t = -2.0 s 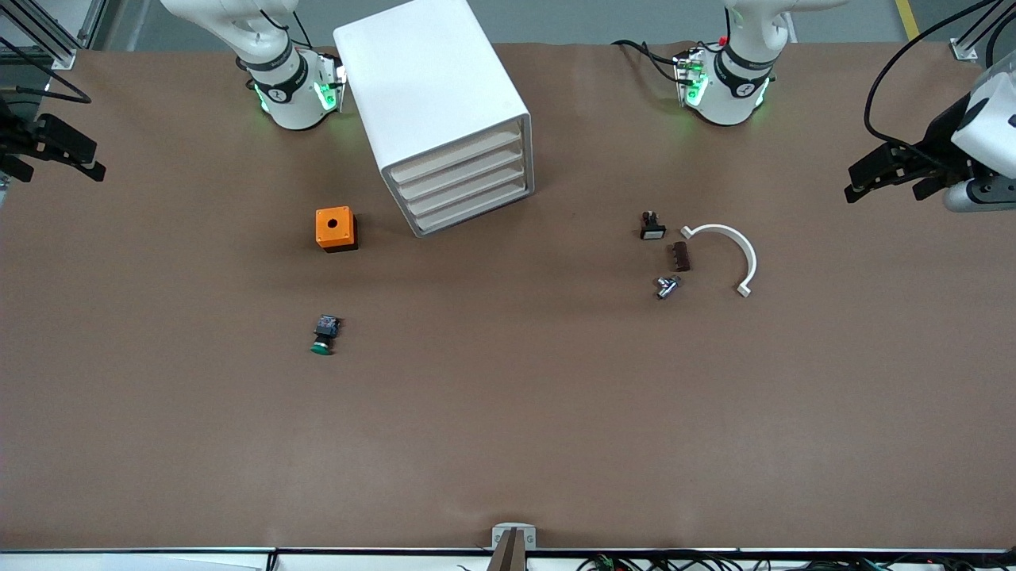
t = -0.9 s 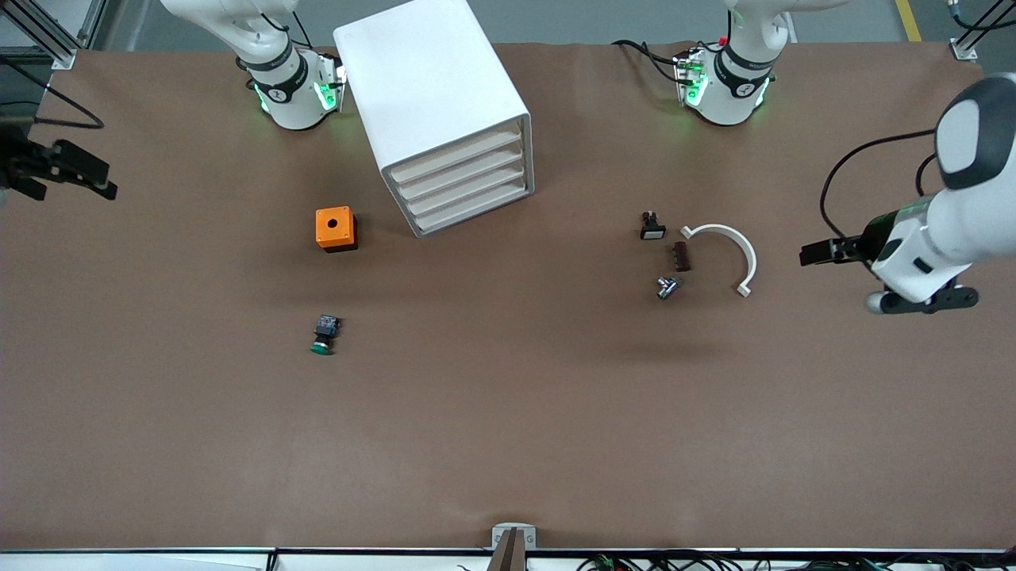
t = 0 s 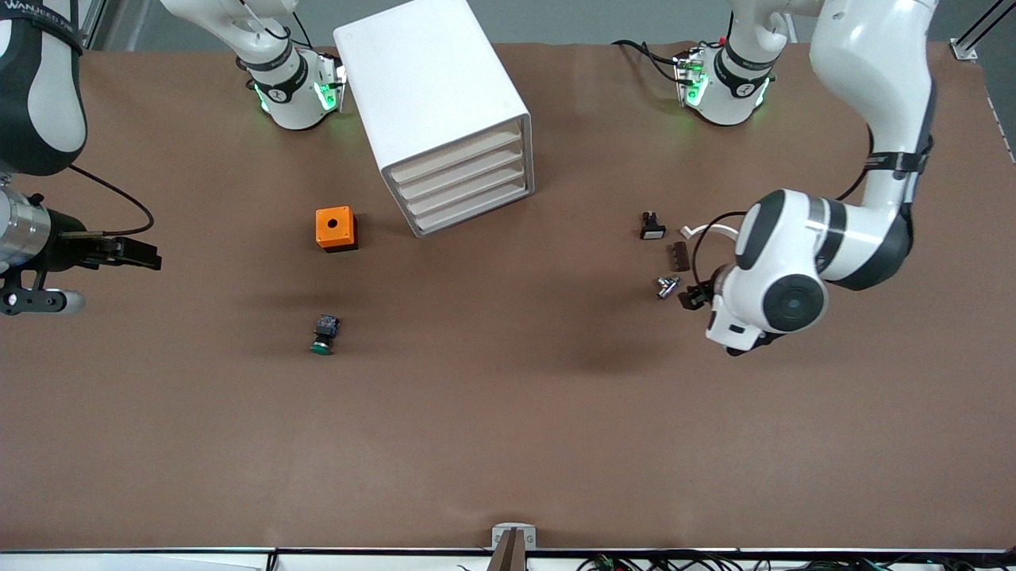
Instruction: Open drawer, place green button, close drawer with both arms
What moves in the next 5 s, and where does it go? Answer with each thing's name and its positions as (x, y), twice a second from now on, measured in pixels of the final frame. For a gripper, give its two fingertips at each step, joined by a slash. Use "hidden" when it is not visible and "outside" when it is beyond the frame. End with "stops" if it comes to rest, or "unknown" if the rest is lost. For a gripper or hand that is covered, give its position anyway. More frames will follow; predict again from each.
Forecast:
white drawer: (449, 160) (449, 160) (449, 160) (449, 160) (449, 160) (449, 160) (449, 160) (449, 160) (449, 160) (457, 175) (466, 192)
robot's left gripper: (689, 290)/(732, 268) (615, 280)/(648, 247) (558, 269)/(578, 229) (533, 258)/(543, 219) (510, 220)/(514, 195) (504, 209)/(506, 191) (496, 192)/(498, 175) (493, 173)/(494, 161) (494, 169)/(495, 162) (499, 175)/(499, 172) (514, 200)/(514, 196)
robot's right gripper: (100, 263)/(158, 263) (152, 274)/(202, 282) (211, 286)/(255, 299) (264, 292)/(302, 310) (288, 311)/(323, 330) (301, 320)/(336, 337) (311, 322)/(346, 336) (317, 321)/(349, 333) (323, 326)/(339, 331) (327, 325)/(343, 331) (339, 317)/(355, 325)

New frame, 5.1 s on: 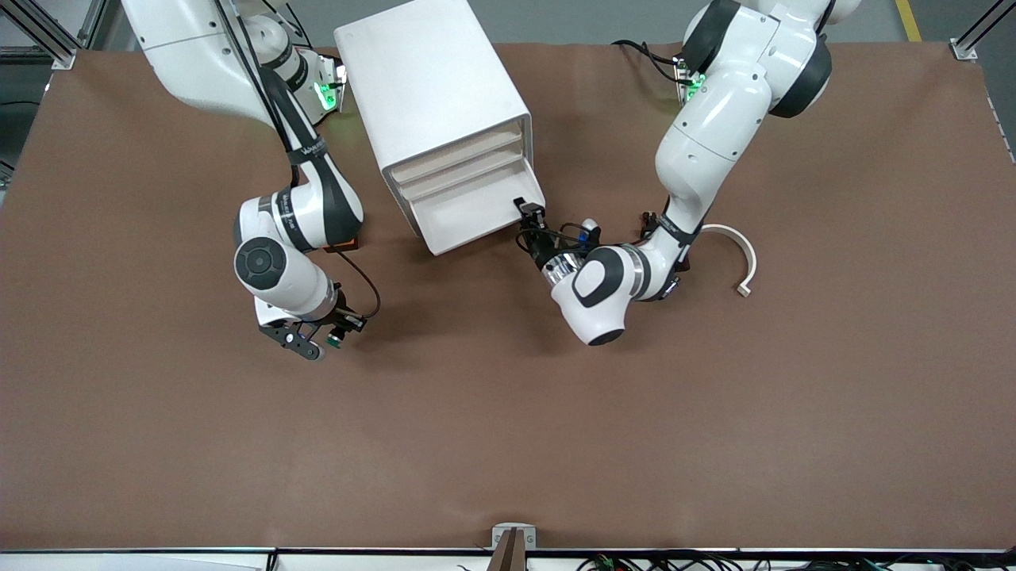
green push button: (340, 328) (386, 297) (432, 265) (477, 234) (488, 228) (495, 222) (495, 222) (495, 222) (495, 222) hidden hidden
white drawer: (467, 194) (471, 202) (474, 210) stops
robot's left gripper: (516, 203)/(516, 199) (529, 223)/(529, 219) (533, 231)/(533, 221) (530, 252)/(539, 220) (538, 282)/(561, 245) (538, 316)/(566, 281) (527, 350)/(560, 321) (523, 351)/(560, 328) (512, 326)/(548, 303) (480, 288)/(517, 269) (467, 273)/(504, 255)
robot's right gripper: (341, 316)/(357, 325) (389, 289)/(404, 300) (443, 251)/(457, 265) (479, 225)/(491, 239) (490, 216)/(501, 230) (501, 211)/(511, 225) (493, 203)/(515, 229) (414, 218)/(452, 247) (291, 226)/(341, 248) (167, 220)/(222, 232) (90, 222)/(149, 221)

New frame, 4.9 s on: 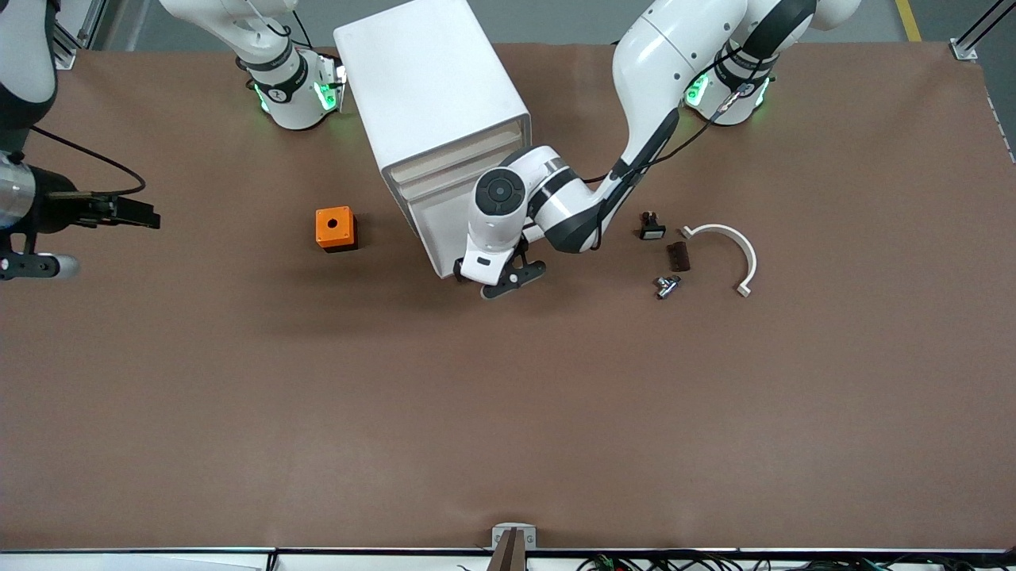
white drawer: (476, 214) (467, 197) (457, 178) (451, 165) stops
robot's left gripper: (469, 276)/(506, 258) (458, 261)/(495, 244) (447, 241)/(484, 225) (439, 222)/(476, 207) (435, 213)/(472, 199) (435, 213)/(472, 199) (438, 227)/(475, 212) (477, 285)/(514, 260) (543, 329)/(574, 296) (580, 347)/(609, 311) (666, 292)/(710, 265)
robot's right gripper: (98, 221)/(156, 222) (87, 224)/(146, 219) (70, 226)/(132, 222) (34, 224)/(102, 220) (30, 203)/(99, 199) (15, 190)/(84, 189) (9, 186)/(77, 183) (10, 173)/(78, 172) (14, 177)/(82, 176) (23, 169)/(88, 170) (23, 169)/(88, 170)

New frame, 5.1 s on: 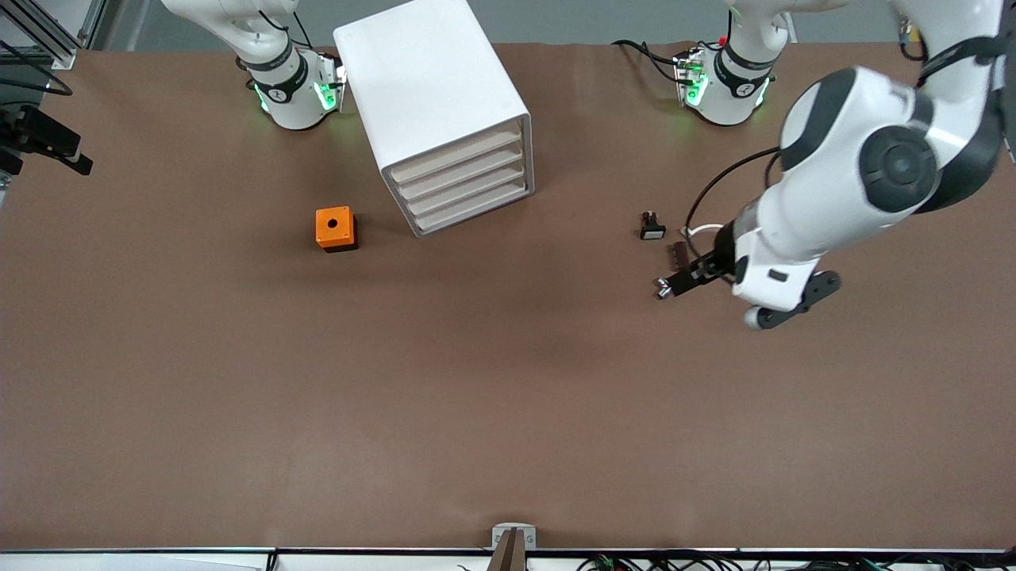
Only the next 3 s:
robot's left gripper: (677, 285)/(724, 260) (770, 233)/(826, 221) (799, 219)/(855, 211) (804, 213)/(860, 206) (834, 197)/(892, 192) (871, 190)/(933, 184) (873, 190)/(937, 184)

